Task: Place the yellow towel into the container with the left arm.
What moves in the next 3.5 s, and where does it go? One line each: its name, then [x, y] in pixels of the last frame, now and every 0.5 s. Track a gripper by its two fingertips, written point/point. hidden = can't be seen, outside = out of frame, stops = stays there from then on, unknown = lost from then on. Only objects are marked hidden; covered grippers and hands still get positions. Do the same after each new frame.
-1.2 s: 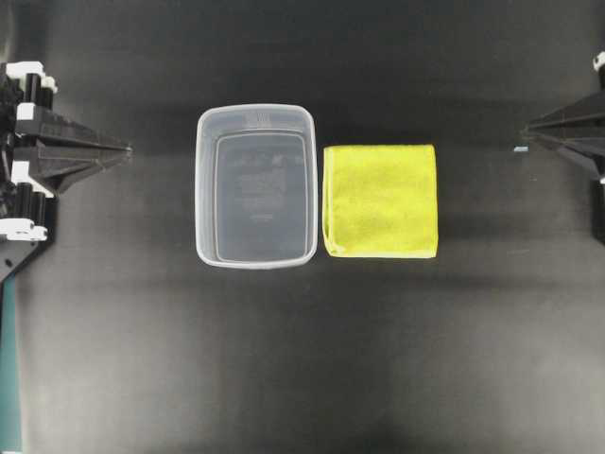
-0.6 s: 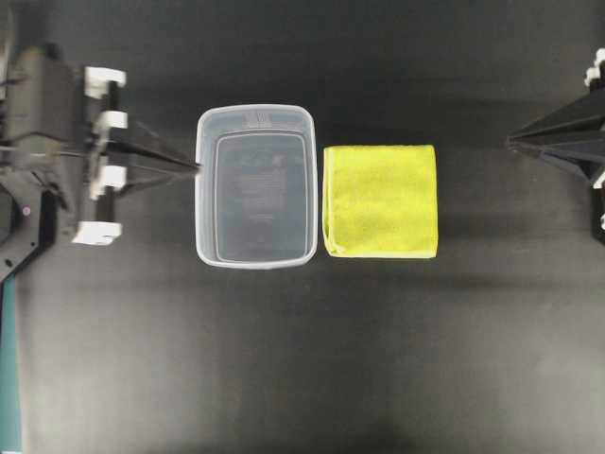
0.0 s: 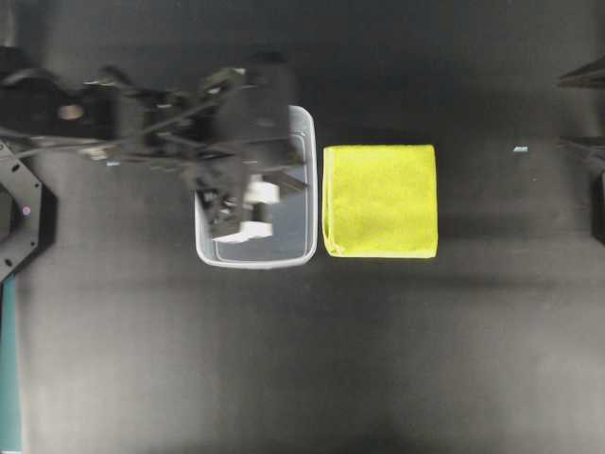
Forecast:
yellow towel: [381, 201] [381, 201] [381, 201] [380, 202] [354, 200] [303, 191] [283, 191] [263, 191]
robot's left gripper: [305, 155]/[307, 182] [393, 154]/[391, 219] [388, 170]/[384, 227] [389, 209]/[387, 221] [379, 186]/[378, 196] [274, 159]/[272, 170] [261, 152]/[261, 163] [257, 170]/[257, 182]
robot's right gripper: [564, 143]/[566, 69] [593, 147]/[594, 72] [602, 144]/[603, 68] outside outside outside outside outside

